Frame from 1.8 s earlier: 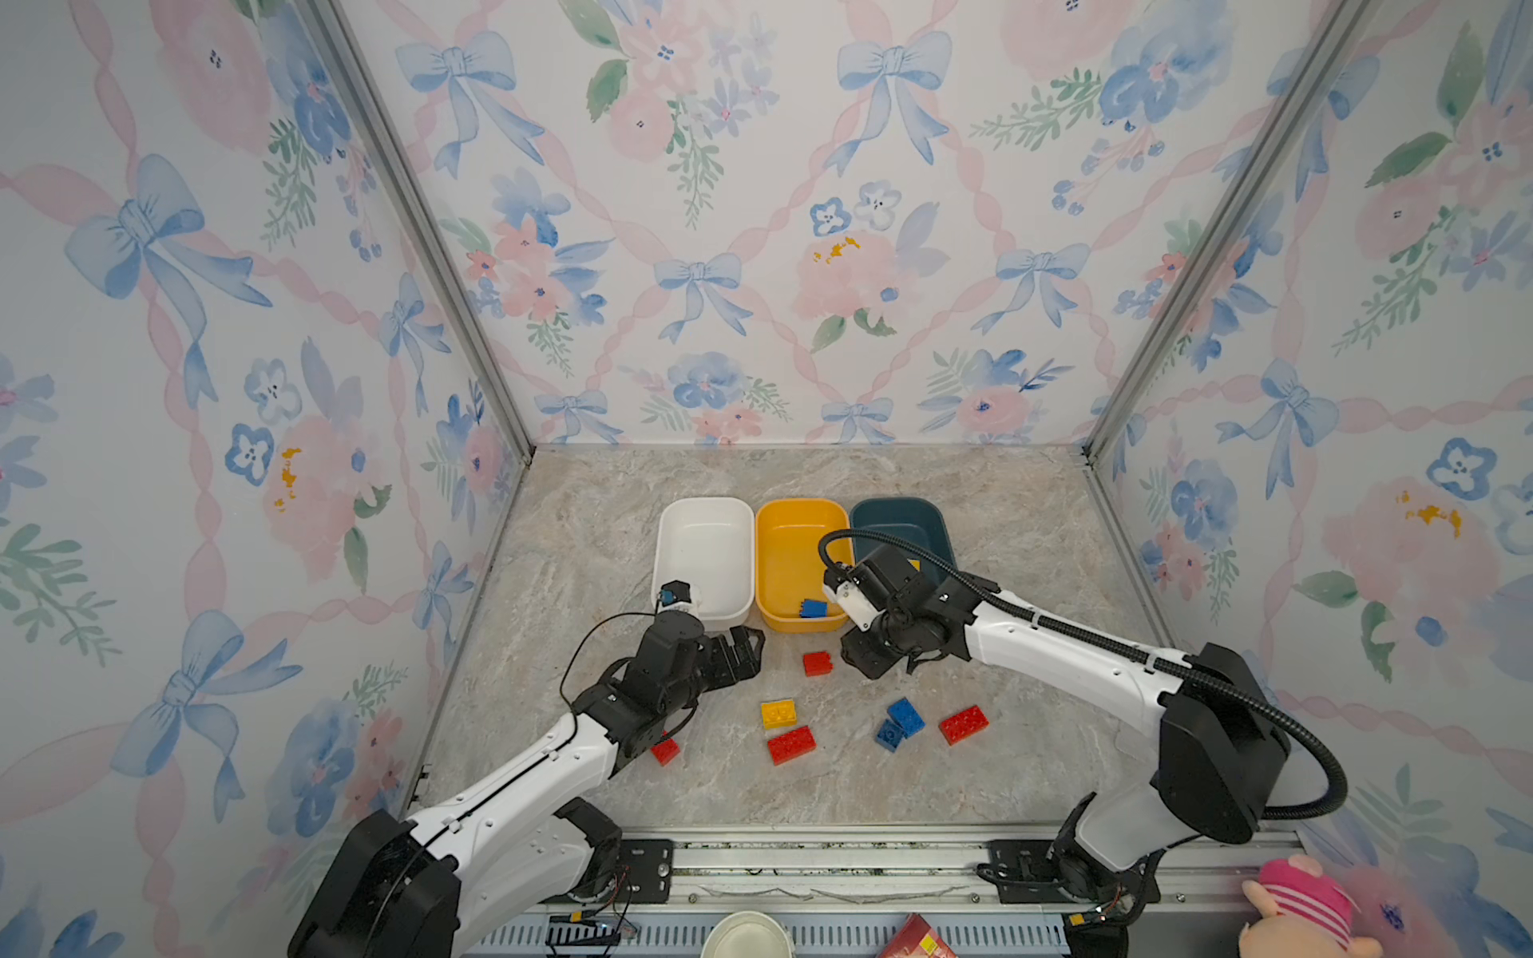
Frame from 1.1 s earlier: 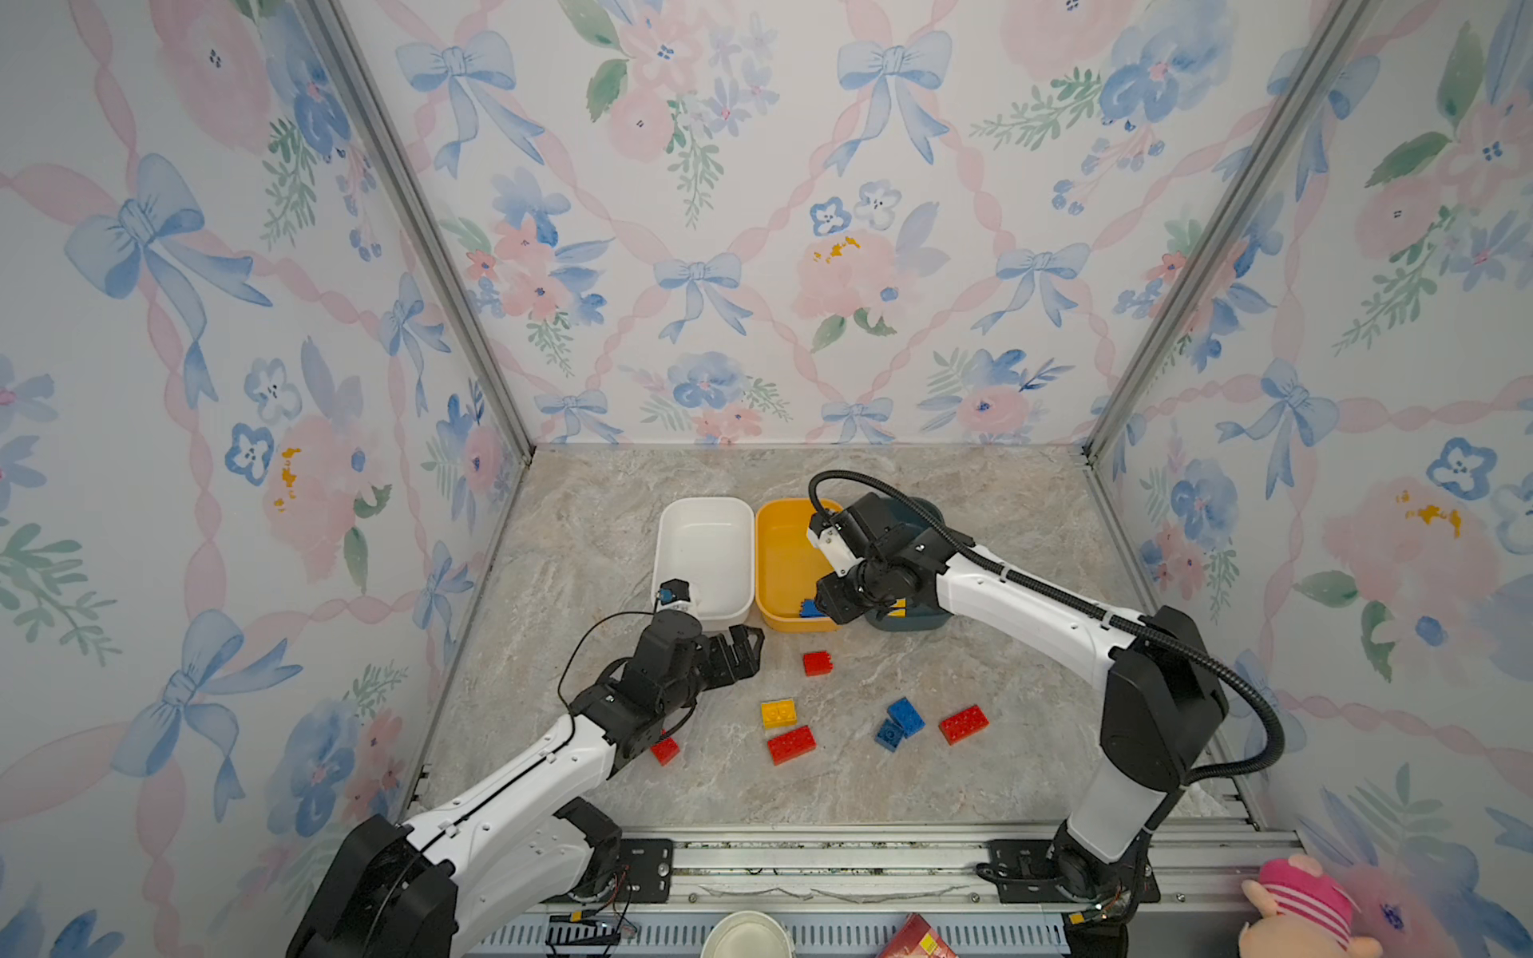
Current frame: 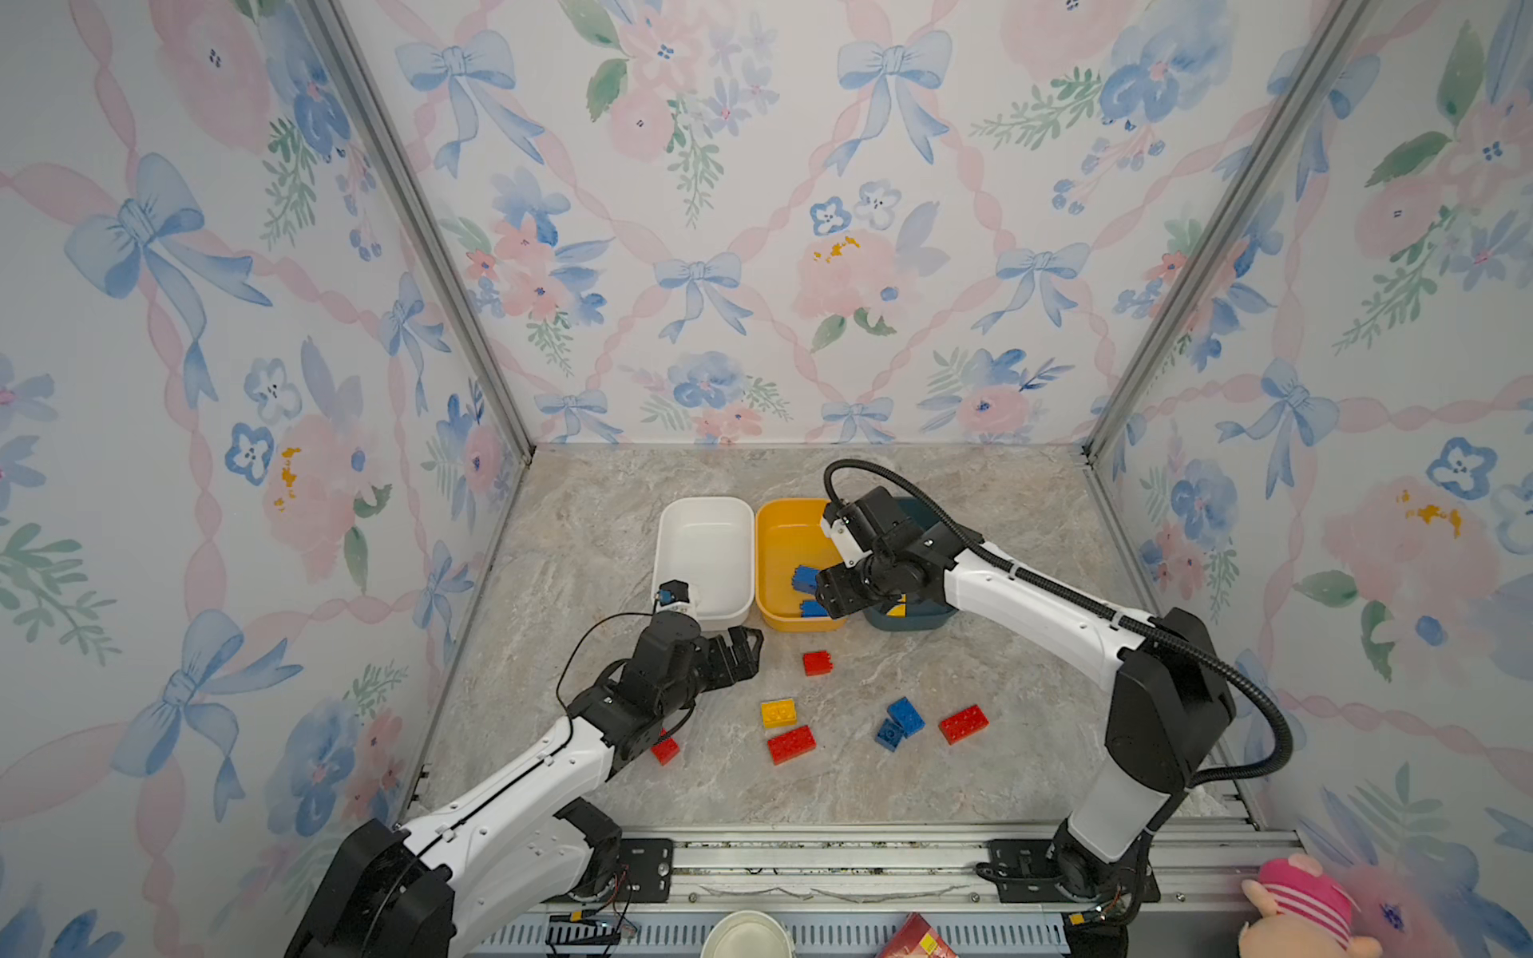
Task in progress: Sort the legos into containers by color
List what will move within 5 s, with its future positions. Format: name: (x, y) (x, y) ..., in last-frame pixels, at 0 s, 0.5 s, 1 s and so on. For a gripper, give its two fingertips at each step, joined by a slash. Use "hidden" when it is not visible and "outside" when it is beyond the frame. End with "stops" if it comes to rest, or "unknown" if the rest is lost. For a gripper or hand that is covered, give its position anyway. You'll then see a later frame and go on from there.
blue lego brick: (814, 608) (814, 608) (814, 608) (814, 608) (814, 608) (814, 608) (814, 608) (814, 608) (814, 608) (794, 608) (783, 608)
blue lego brick: (905, 716) (905, 716) (905, 716) (905, 716) (905, 716) hidden hidden hidden hidden (829, 601) (829, 601)
robot's right gripper: (818, 598)/(857, 583) (870, 662)/(908, 646) (883, 696)/(917, 681) (885, 706)/(916, 691) (890, 715)/(922, 699) (895, 722)/(920, 710) (896, 714)/(915, 705) (850, 631)/(869, 622) (819, 585)/(836, 577) (817, 583)/(847, 571) (845, 596)/(883, 588)

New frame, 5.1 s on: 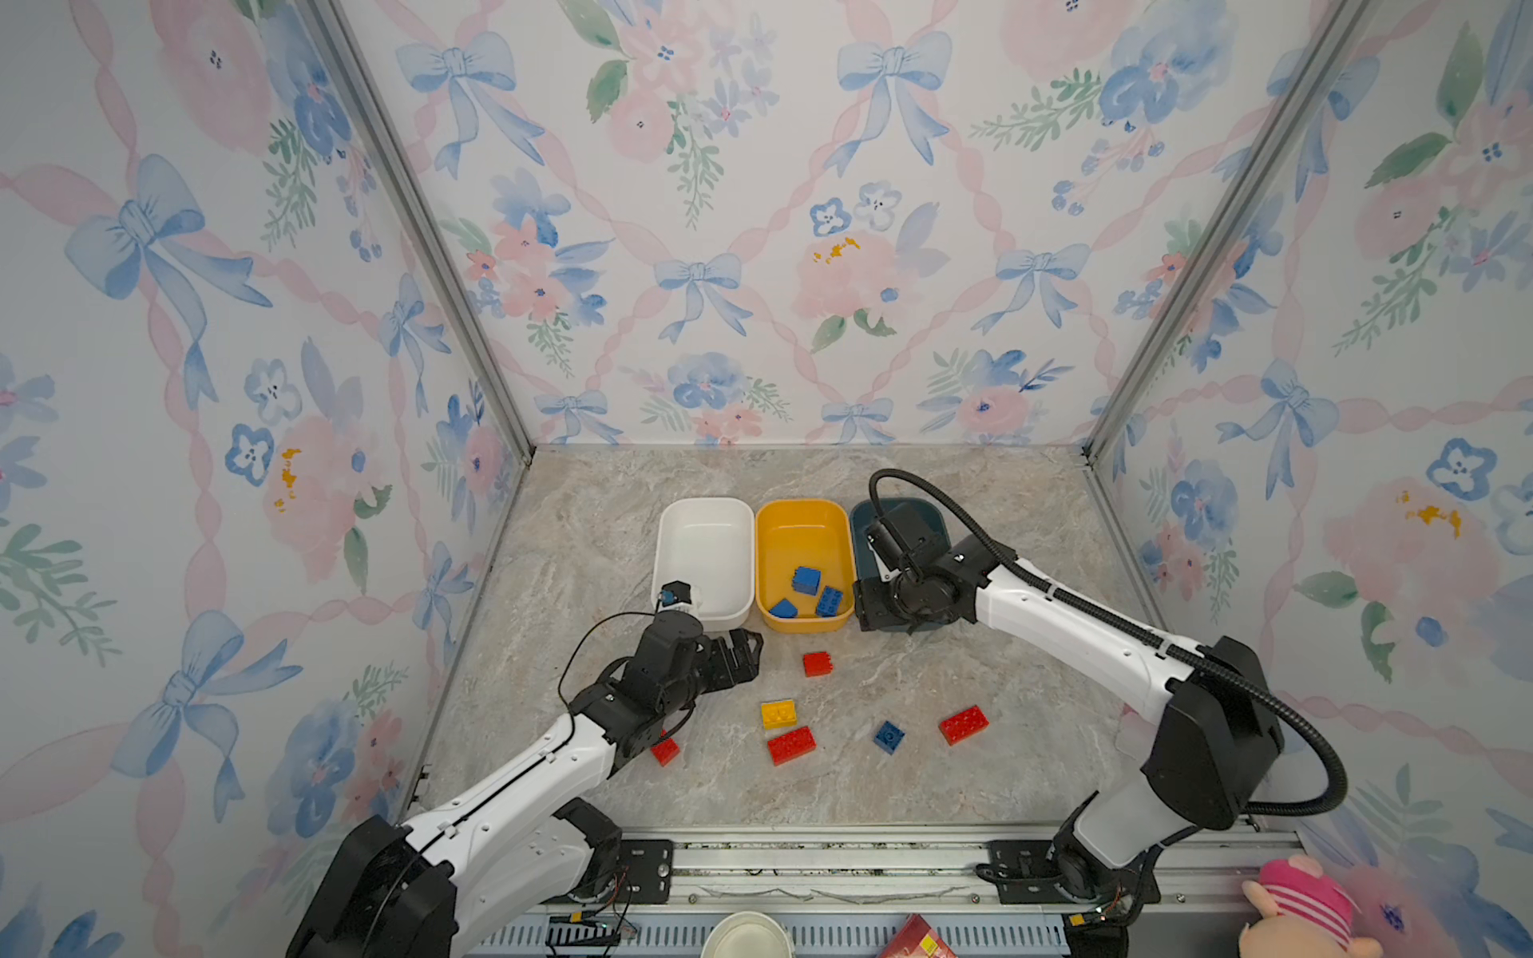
long red lego brick: (963, 723) (963, 723) (963, 723) (963, 723) (963, 724) (963, 727) (954, 713) (893, 660) (815, 614) (751, 589) (724, 590)
robot's right gripper: (858, 611)/(899, 604) (908, 681)/(971, 697) (931, 681)/(986, 724) (940, 699)/(982, 742) (950, 711)/(978, 742) (957, 718)/(974, 736) (948, 703)/(966, 717) (882, 648)/(902, 655) (797, 605)/(817, 605) (729, 579)/(747, 579) (706, 584)/(727, 582)

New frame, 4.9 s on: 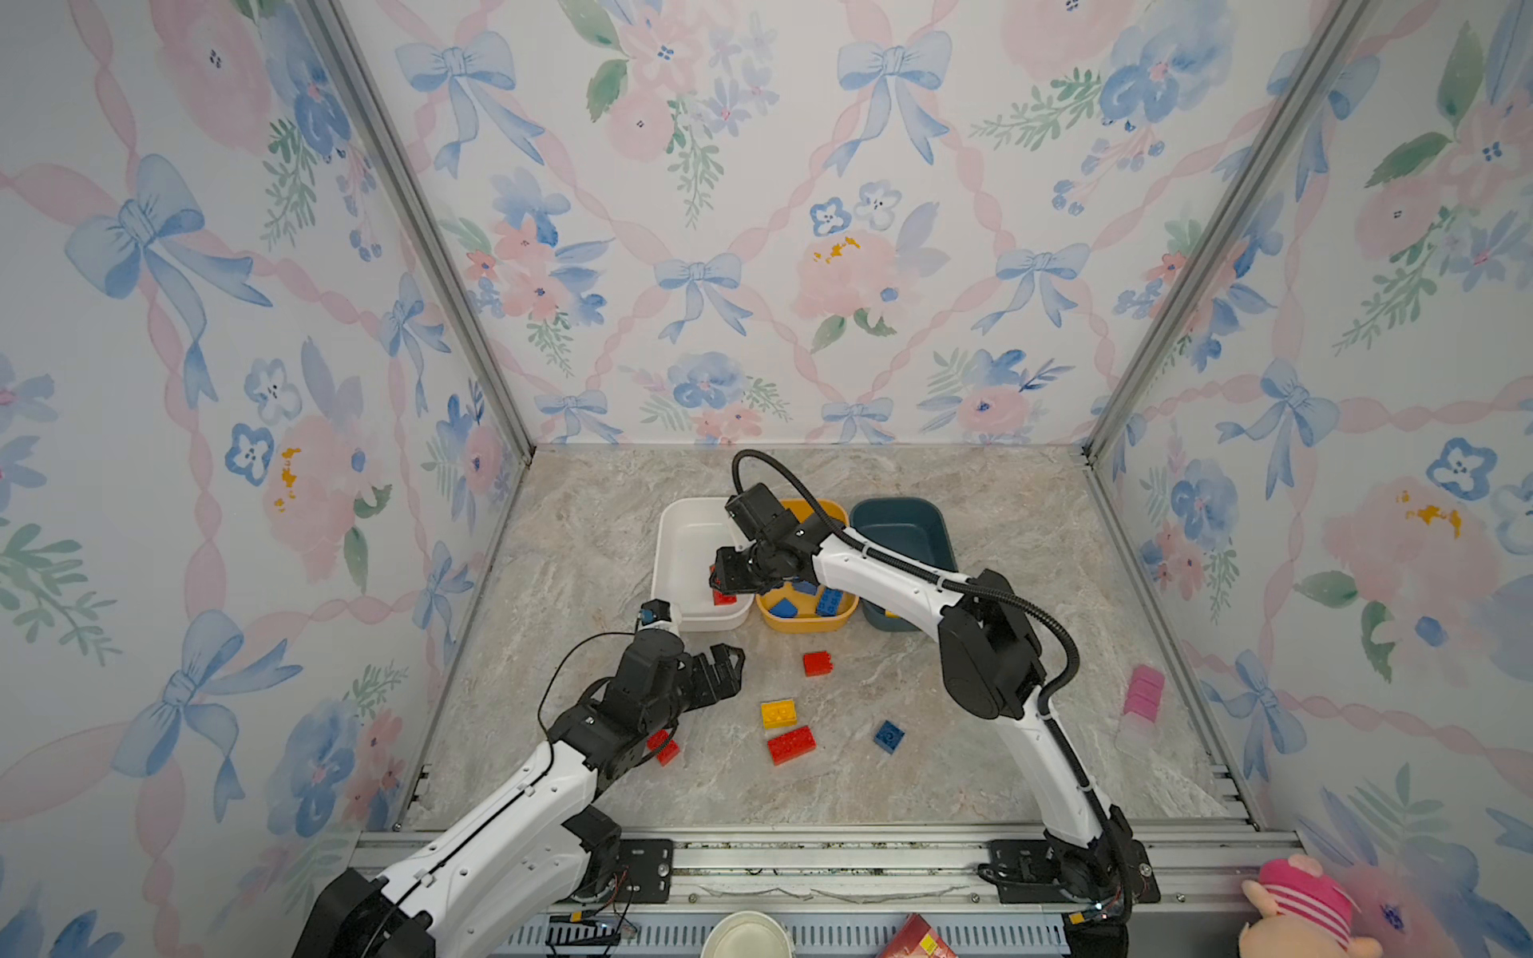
long red lego brick: (659, 742) (659, 742) (659, 742) (659, 742) (659, 742) (659, 742) hidden hidden hidden hidden (704, 572)
robot's left gripper: (691, 671)/(742, 655) (682, 669)/(735, 651) (663, 684)/(716, 659) (649, 724)/(700, 696) (638, 751)/(684, 721) (642, 751)/(682, 726) (654, 745)/(673, 734) (668, 692)/(685, 683) (680, 589)/(698, 582) (686, 561)/(703, 557) (690, 553)/(711, 549)
robot's right gripper: (708, 583)/(726, 582) (698, 582)/(731, 579) (742, 580)/(786, 576) (809, 651)/(862, 642) (825, 652)/(877, 644) (837, 659)/(889, 653) (841, 660)/(894, 655) (847, 660)/(899, 658) (853, 655)/(905, 654) stops

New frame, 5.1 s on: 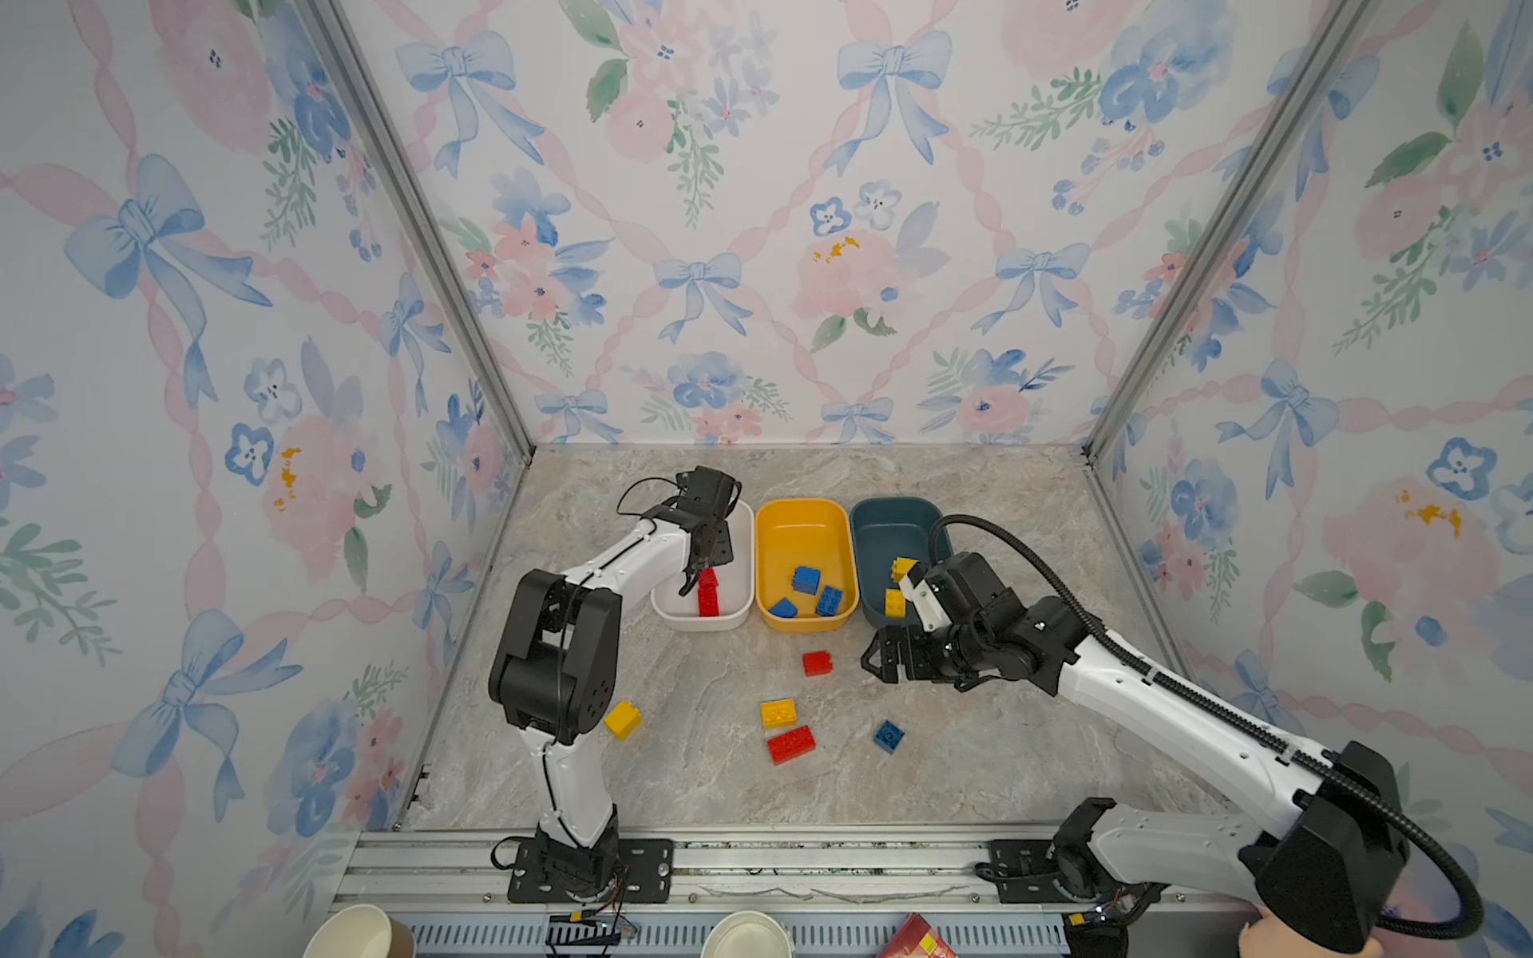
small dark blue lego brick: (889, 735) (889, 735) hidden hidden hidden hidden hidden hidden hidden hidden (831, 580)
robot's left gripper: (689, 553)/(713, 549) (689, 554)/(721, 547) (684, 565)/(727, 553) (685, 576)/(733, 561) (690, 590)/(737, 572) (690, 591)/(738, 572) (690, 598)/(738, 579) (690, 615)/(738, 597) stops
robot's right gripper: (864, 662)/(917, 664) (870, 692)/(927, 683) (869, 731)/(908, 705) (874, 745)/(905, 719) (879, 747)/(902, 726) (885, 744)/(900, 730) (864, 672)/(881, 661) (823, 583)/(840, 576) (810, 572)/(841, 561) (806, 588)/(844, 575) (808, 649)/(859, 640)

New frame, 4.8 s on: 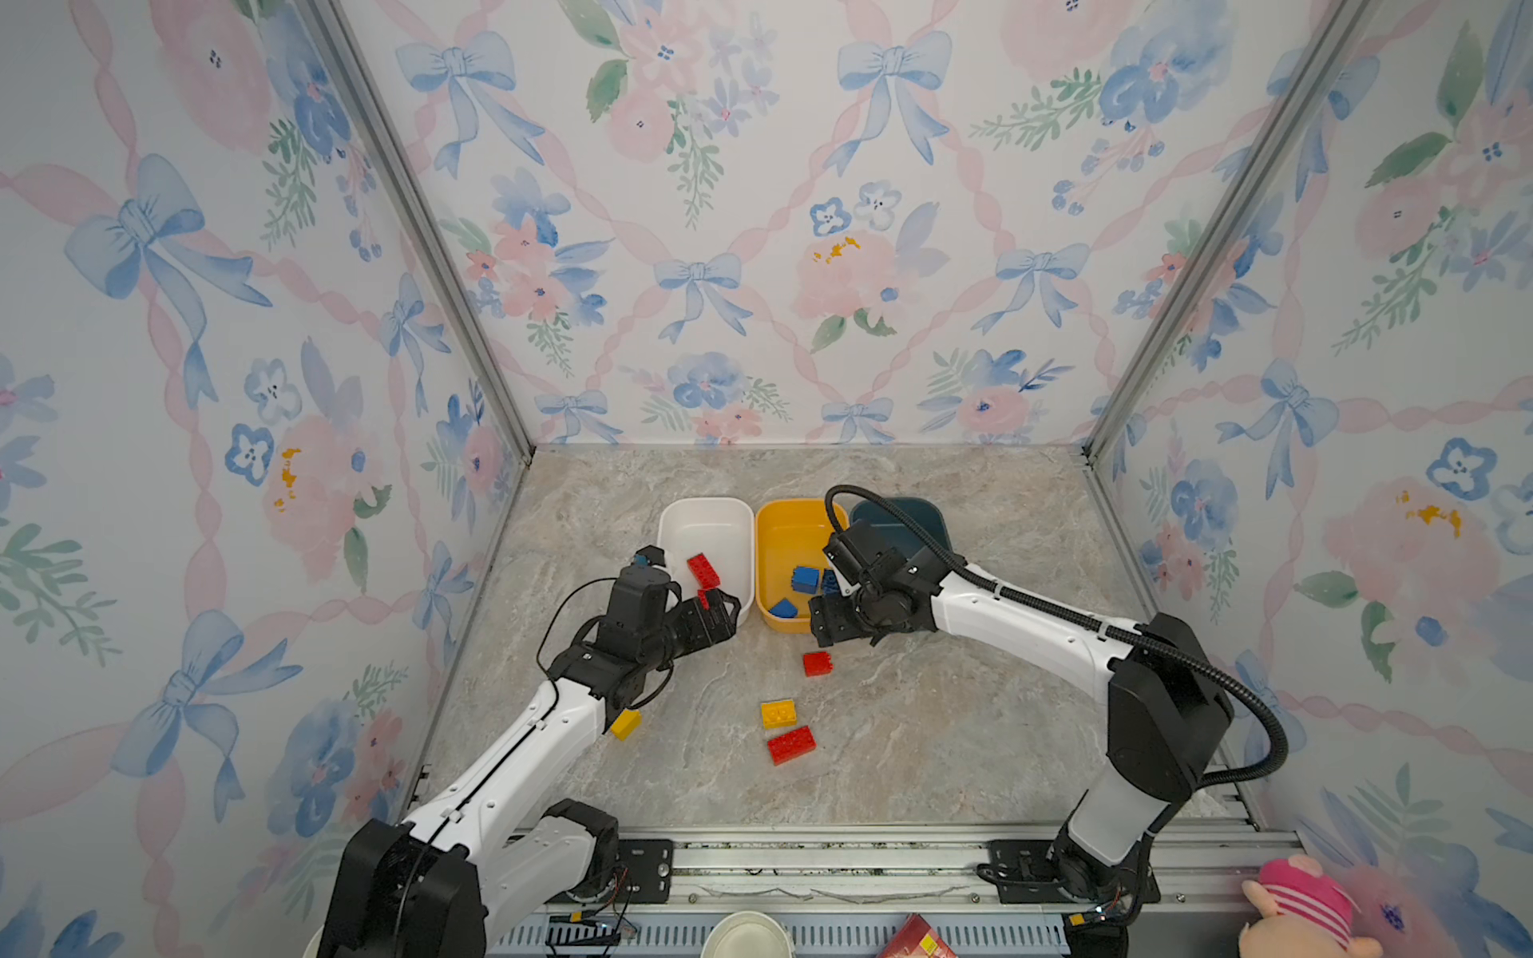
small red lego brick: (817, 663) hidden (817, 663) hidden hidden hidden hidden hidden hidden hidden (728, 584)
robot's left gripper: (690, 623)/(738, 604) (690, 629)/(739, 610) (688, 639)/(736, 619) (691, 640)/(739, 619) (691, 639)/(738, 618) (690, 643)/(737, 623) (684, 654)/(731, 633) (677, 662)/(724, 640) (676, 663)/(724, 642) (669, 669)/(718, 646) (642, 674)/(695, 645)
robot's right gripper: (812, 629)/(860, 619) (803, 663)/(853, 653) (790, 661)/(831, 655) (793, 667)/(833, 661) (800, 668)/(834, 664) (802, 669)/(827, 666) (784, 662)/(810, 657) (734, 602)/(759, 595) (704, 591)/(728, 583) (702, 588)/(741, 577) (720, 592)/(773, 576)

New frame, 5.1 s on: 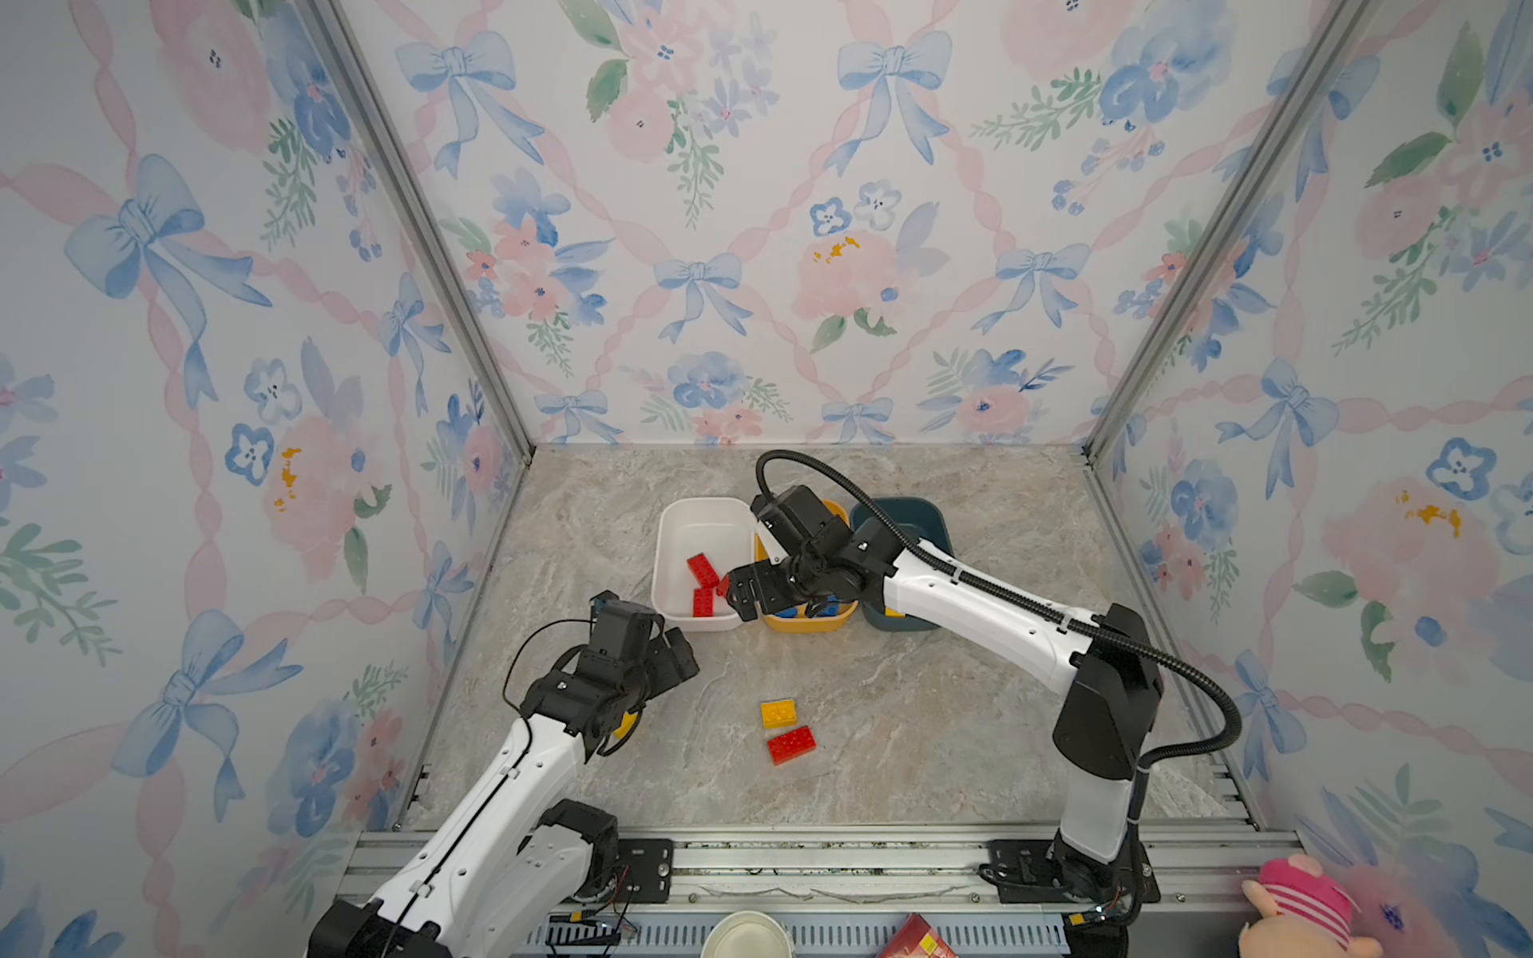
yellow lego brick: (623, 718) (623, 718) (623, 718) (623, 718) hidden hidden hidden hidden hidden hidden (913, 565)
robot's left gripper: (635, 680)/(689, 650) (604, 714)/(658, 679) (597, 729)/(650, 695) (606, 731)/(649, 703) (616, 728)/(643, 710) (635, 706)/(659, 692) (714, 636)/(739, 627) (826, 582)/(852, 578) (885, 560)/(909, 558) (875, 561)/(912, 559) (871, 555)/(919, 552)
robot's right gripper: (729, 597)/(783, 581) (792, 653)/(845, 636) (827, 667)/(881, 653) (834, 666)/(888, 655) (838, 666)/(892, 656) (862, 667)/(917, 662) (892, 675)/(947, 676) (904, 672)/(958, 680) (911, 679)/(965, 690) stops

